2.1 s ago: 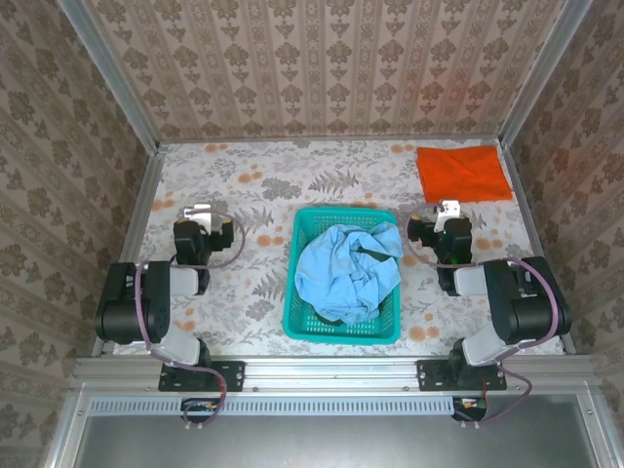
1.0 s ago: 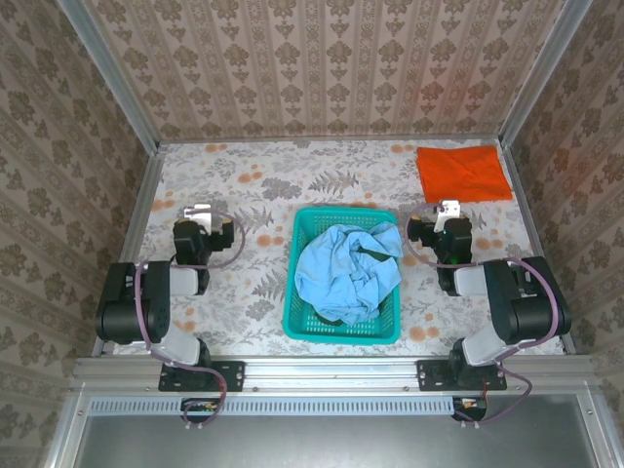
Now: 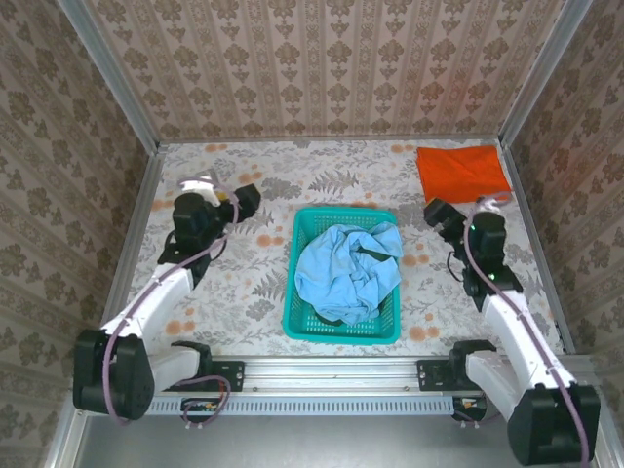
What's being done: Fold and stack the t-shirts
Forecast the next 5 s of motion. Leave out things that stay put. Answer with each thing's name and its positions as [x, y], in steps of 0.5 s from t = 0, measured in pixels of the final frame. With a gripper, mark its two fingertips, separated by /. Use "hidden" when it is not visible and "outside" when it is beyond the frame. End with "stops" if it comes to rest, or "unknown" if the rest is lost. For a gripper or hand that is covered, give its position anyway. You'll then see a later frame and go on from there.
light blue printed t-shirt: [347, 272] [347, 272] [349, 268] [380, 231] [439, 201] [414, 234] [413, 260] [406, 264] [398, 267] stops
teal plastic basket: [342, 275] [342, 275] [342, 275] [331, 267] [289, 223] [273, 212] [271, 212] [256, 204] [191, 183] [172, 175] [161, 171]
dark green t-shirt: [343, 279] [343, 279] [343, 279] [332, 271] [288, 229] [273, 218] [272, 218] [257, 212] [194, 188] [176, 180] [169, 176]
robot's left gripper: [225, 194]/[253, 186] [259, 233]/[288, 231] [276, 264]/[296, 263] [287, 252]/[289, 252] [234, 220]/[236, 220] [225, 192]/[251, 188] [306, 218]/[328, 218] [305, 225]/[307, 225] [225, 202]/[227, 202] [208, 187]/[210, 188] [195, 188]/[200, 189]
robot's right gripper: [433, 203]/[456, 220] [334, 259]/[362, 255] [339, 263]/[340, 263] [390, 212]/[392, 211] [460, 174]/[462, 175] [427, 218]/[430, 218] [406, 238]/[408, 238] [399, 240]/[401, 240] [390, 243]/[392, 243] stops

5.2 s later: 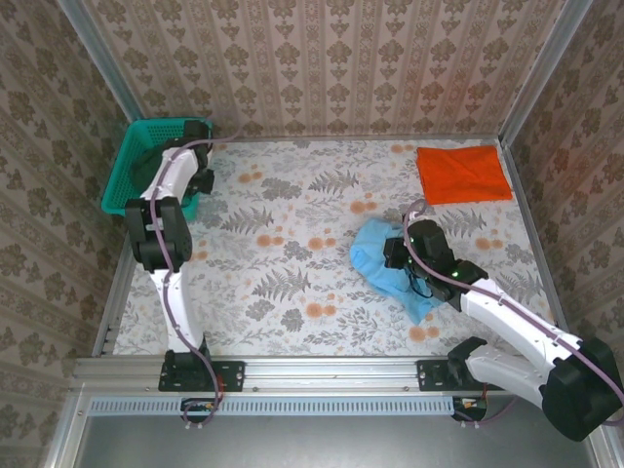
light blue printed t-shirt: [395, 268] [370, 242] [337, 228] [331, 244] [331, 244] [331, 244] [320, 238] [310, 233] [305, 230] [297, 236] [298, 247]
robot's left gripper: [186, 187]/[202, 190] [229, 144]/[265, 152] [230, 191]/[267, 190] [297, 267]/[321, 272] [325, 280]/[341, 282] [334, 279]/[334, 279] [296, 214]/[296, 214] [231, 174]/[231, 174] [222, 169]/[222, 169] [209, 121]/[209, 121] [220, 184]/[248, 171]
robot's right gripper: [388, 243]/[390, 243] [372, 214]/[374, 214] [337, 190]/[363, 193] [376, 247]/[391, 250] [368, 244]/[380, 246] [371, 245]/[371, 245] [390, 206]/[390, 206] [432, 185]/[433, 185] [443, 190]/[444, 190] [437, 172]/[438, 172] [415, 230]/[420, 231]

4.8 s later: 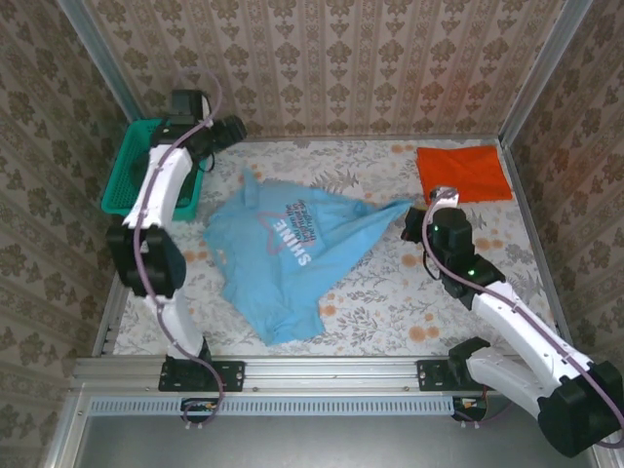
light blue printed t-shirt: [289, 249] [316, 244] stops
robot's left gripper: [216, 144]/[240, 131] [242, 223]/[270, 215] [246, 277]/[271, 275] [243, 284]/[265, 281] [242, 281]/[262, 279] [238, 281]/[255, 278] [237, 279]/[247, 276] [233, 276]/[239, 274] stops
robot's right gripper: [413, 207]/[414, 208] [422, 232]/[439, 239] [372, 209]/[385, 212] [338, 209]/[347, 208] stops

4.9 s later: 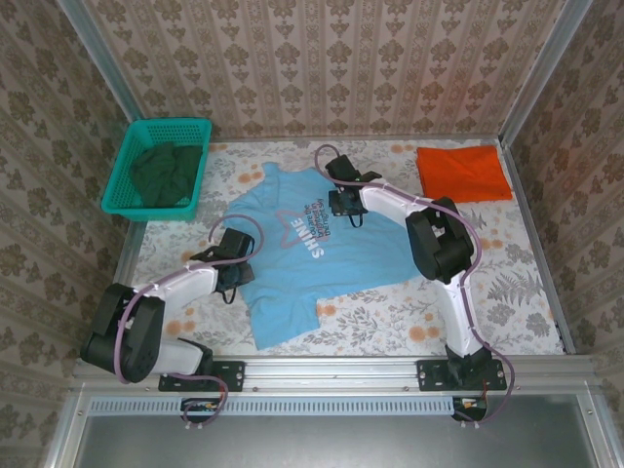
light blue printed t-shirt: [316, 246] [316, 246] [316, 246] [318, 245] [321, 243] [324, 241] stops
robot's left gripper: [231, 276]/[240, 273] [231, 276]/[240, 273] [231, 276]/[240, 273] [231, 276]/[237, 274] [231, 276]/[232, 275] [227, 275]/[227, 275] [221, 276]/[221, 276] [220, 277]/[220, 277] [222, 263]/[230, 260] [243, 221]/[256, 215] [255, 209]/[266, 203]
robot's right gripper: [341, 207]/[347, 207] [343, 212]/[348, 211] [345, 211]/[346, 211] [348, 198]/[349, 198] [381, 178]/[381, 178] [388, 162]/[388, 162] [395, 156]/[395, 156] [397, 146]/[405, 148] [405, 135]/[426, 141] [398, 139]/[426, 143] [406, 203]/[431, 213]

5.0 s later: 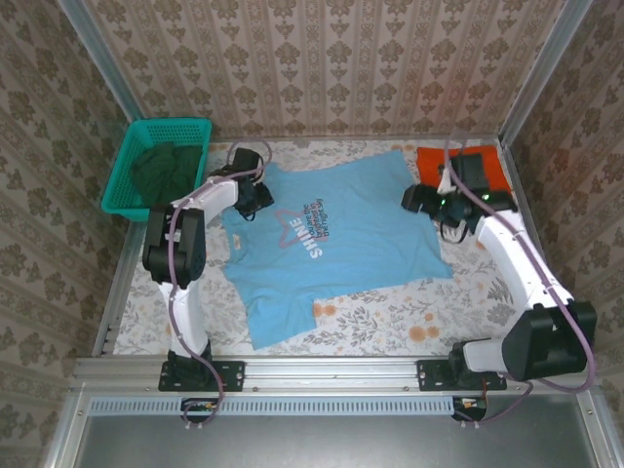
robot's left gripper: [255, 208]/[266, 203] [257, 204]/[266, 199] [259, 203]/[268, 199] [261, 205]/[267, 202] [264, 199]/[265, 199] [261, 199]/[261, 199] [234, 164]/[234, 164] [212, 144]/[236, 142] [240, 170]/[259, 166] [236, 274]/[260, 269] [234, 294]/[250, 288]
robot's right gripper: [407, 202]/[432, 211] [378, 248]/[397, 253] [376, 246]/[394, 250] [377, 247]/[394, 251] [378, 249]/[395, 253] [386, 246]/[402, 251] [400, 248]/[414, 256] [400, 246]/[416, 255] [423, 243]/[439, 255] [450, 266]/[464, 281] [441, 270]/[455, 285]

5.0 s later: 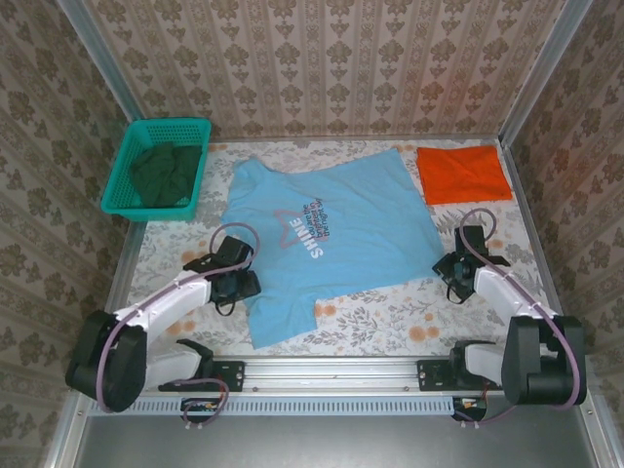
light blue printed t-shirt: [327, 237] [324, 238] [321, 239] [321, 239] [321, 239] [321, 239] [320, 240] [320, 239] [320, 227] [321, 217] [321, 212]
robot's left gripper: [233, 294]/[251, 287] [236, 287]/[236, 287] [212, 287]/[230, 277] [225, 310]/[238, 305] [228, 345]/[242, 338] [236, 338]/[236, 338] [229, 336]/[229, 336] [232, 325]/[232, 325] [247, 253]/[247, 253] [242, 221]/[242, 221] [237, 205]/[237, 205]
robot's right gripper: [442, 270]/[455, 285] [438, 273]/[442, 277] [440, 286]/[453, 301] [429, 282]/[441, 295] [425, 289]/[438, 301] [426, 287]/[437, 298] [430, 294]/[435, 299] [435, 295]/[435, 295] [435, 252]/[436, 252] [428, 236]/[428, 236] [425, 232]/[426, 232]

